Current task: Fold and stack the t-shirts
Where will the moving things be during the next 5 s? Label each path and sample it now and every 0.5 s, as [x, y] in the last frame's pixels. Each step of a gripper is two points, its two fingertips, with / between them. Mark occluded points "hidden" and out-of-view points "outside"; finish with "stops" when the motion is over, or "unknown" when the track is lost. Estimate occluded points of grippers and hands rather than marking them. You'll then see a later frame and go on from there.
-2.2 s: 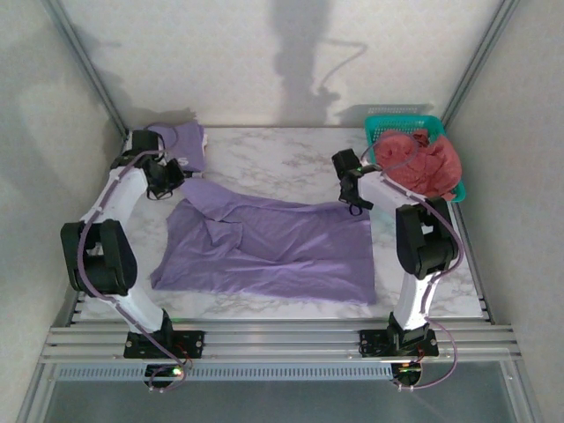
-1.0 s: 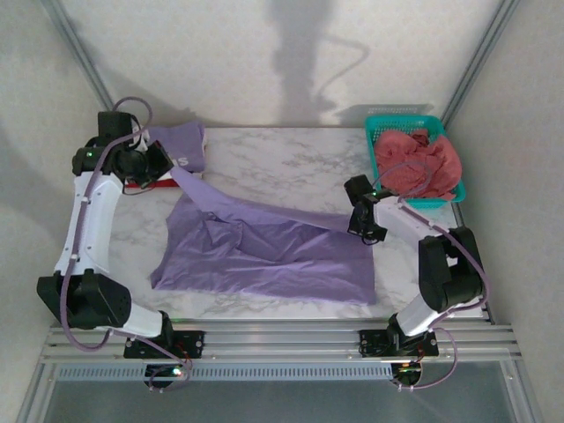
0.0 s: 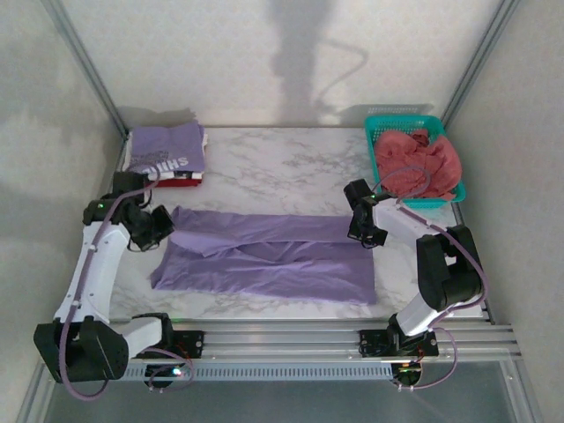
left gripper: [174, 231]/[171, 234] [178, 253]/[172, 259] [182, 226]/[176, 232] [182, 215]/[176, 220] [182, 215]/[176, 221] [182, 216]/[177, 221] [182, 216]/[177, 221] [181, 217]/[176, 222] [179, 229]/[174, 235] [178, 251]/[173, 256] [181, 266]/[167, 280]
right gripper: [352, 238]/[357, 241] [352, 235]/[359, 239] [271, 246]/[279, 248] [215, 254]/[224, 257] [202, 260]/[210, 262] [200, 261]/[208, 262] [199, 259]/[205, 260] [200, 258]/[206, 259] [211, 260]/[217, 261] [218, 269]/[224, 270] [229, 268]/[246, 268]

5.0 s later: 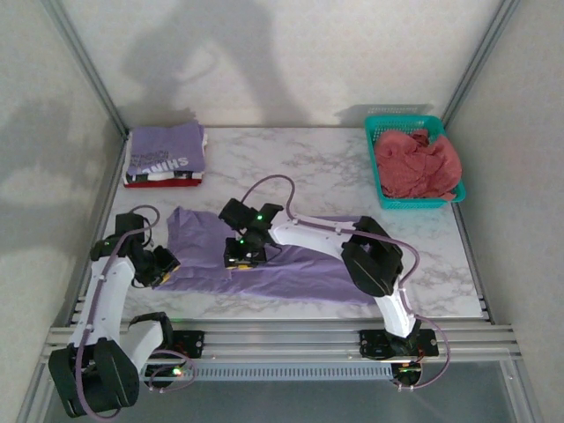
plain purple t-shirt: [266, 255] [266, 255] [267, 255] [267, 255] [273, 255] [291, 239] [303, 229] [308, 228] stops
left gripper: [181, 266]/[167, 280] [200, 246]/[194, 252] [202, 251]/[195, 257] [213, 242]/[207, 248] [225, 235]/[219, 240] [253, 201]/[247, 205] [271, 181]/[265, 186] [265, 185]/[259, 190] [264, 192]/[258, 196] stops
right gripper: [229, 268]/[246, 268] [278, 235]/[293, 237] [297, 232]/[313, 236] [327, 244]/[339, 248] [339, 254]/[349, 260] [345, 262]/[354, 268] [350, 269]/[358, 275] [348, 267]/[359, 273] [367, 265]/[378, 274] stops

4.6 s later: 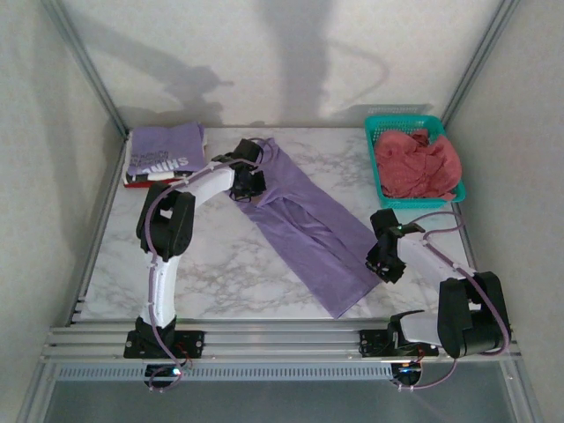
plain purple t-shirt: [308, 228] [308, 228] [308, 228] [307, 228] [305, 224] [306, 220] [307, 219] [307, 219] [302, 219] [296, 213] [296, 213]
left gripper: [264, 193]/[257, 197] [264, 193]/[257, 197] [264, 193]/[257, 197] [265, 190]/[259, 194] [273, 177]/[266, 181] [283, 169]/[277, 173] [276, 159]/[270, 162] [281, 189]/[276, 192] [285, 183]/[279, 187] [280, 175]/[275, 179] [259, 238]/[253, 241]
right gripper: [368, 266]/[379, 276] [366, 264]/[377, 274] [364, 265]/[374, 275] [361, 277]/[369, 285] [355, 280]/[364, 288] [339, 280]/[357, 294] [336, 277]/[353, 286] [330, 285]/[340, 290] [302, 288]/[313, 293] [292, 273]/[308, 280] [329, 281]/[351, 292]

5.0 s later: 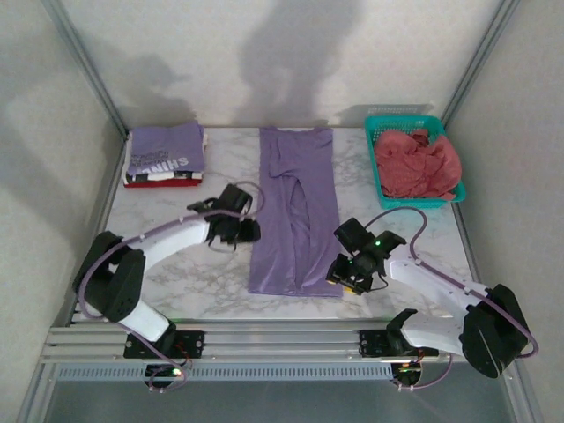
plain purple t-shirt: [296, 213] [296, 213] [297, 206] [298, 199] [299, 191] [297, 184] [297, 180] [297, 179] [297, 180] [289, 205] [284, 219]
left gripper: [259, 238]/[253, 241] [256, 278]/[250, 282] [263, 265]/[257, 268] [269, 251]/[265, 254] [273, 233]/[270, 236] [271, 198]/[267, 201] [270, 180]/[257, 185] [270, 188]/[256, 194] [270, 209]/[262, 214] [266, 249]/[259, 253] [261, 272]/[254, 277]
right gripper: [329, 281]/[351, 292] [329, 287]/[351, 294] [330, 273]/[346, 279] [331, 260]/[341, 264] [332, 241]/[337, 245] [330, 204]/[335, 208] [327, 185]/[341, 192] [325, 194]/[342, 201] [324, 215]/[337, 220] [320, 239]/[336, 245] [319, 254]/[339, 261]

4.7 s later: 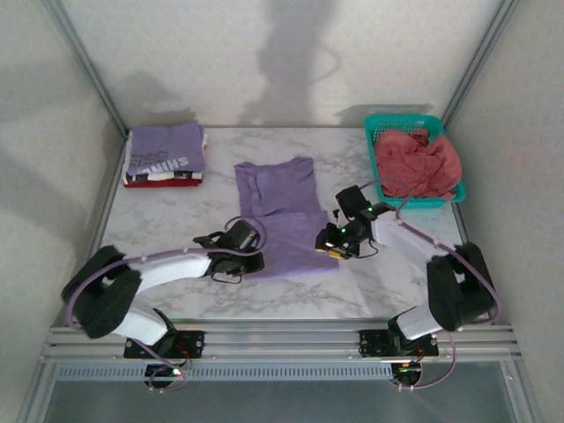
plain purple t-shirt: [284, 219] [284, 219] [284, 219] [284, 216] [284, 213] [284, 209] [284, 198] [284, 186] [283, 191] [281, 209] [279, 224]
left gripper: [263, 269]/[256, 273] [260, 275]/[252, 279] [257, 281]/[248, 285] [256, 263]/[248, 267] [255, 240]/[249, 244] [254, 216]/[249, 220] [254, 182]/[250, 185] [255, 156]/[244, 163] [255, 166]/[236, 178] [257, 196]/[238, 205] [258, 221]/[241, 228]
right gripper: [317, 249]/[337, 256] [321, 257]/[340, 263] [324, 265]/[344, 270] [324, 252]/[341, 257] [324, 234]/[336, 239] [323, 217]/[331, 220] [321, 190]/[328, 194] [318, 161]/[330, 167] [312, 162]/[331, 172] [306, 195]/[325, 204] [302, 222]/[321, 230]

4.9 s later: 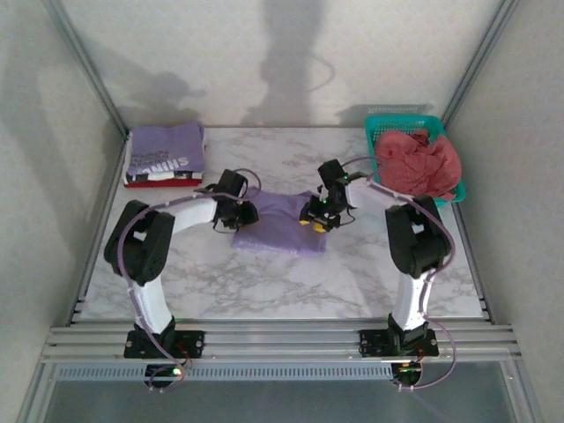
plain purple t-shirt: [279, 224] [280, 227] [280, 230] [272, 220] [257, 202] [241, 172] [211, 150] [187, 135] [175, 130] [170, 139] [166, 145]
left gripper: [258, 220]/[241, 227] [259, 226]/[243, 231] [260, 232]/[245, 235] [256, 219]/[244, 220] [248, 192]/[242, 192] [242, 161]/[236, 161] [217, 138]/[212, 138] [191, 123]/[185, 124] [169, 117]/[164, 118] [159, 133]/[151, 136] [154, 143]/[142, 151]
right gripper: [301, 221]/[320, 230] [306, 224]/[325, 232] [311, 226]/[331, 234] [317, 227]/[338, 235] [325, 227]/[345, 235] [328, 227]/[348, 235] [328, 227]/[348, 235] [328, 228]/[347, 236] [328, 229]/[348, 236] [326, 219]/[348, 228] [325, 208]/[351, 220]

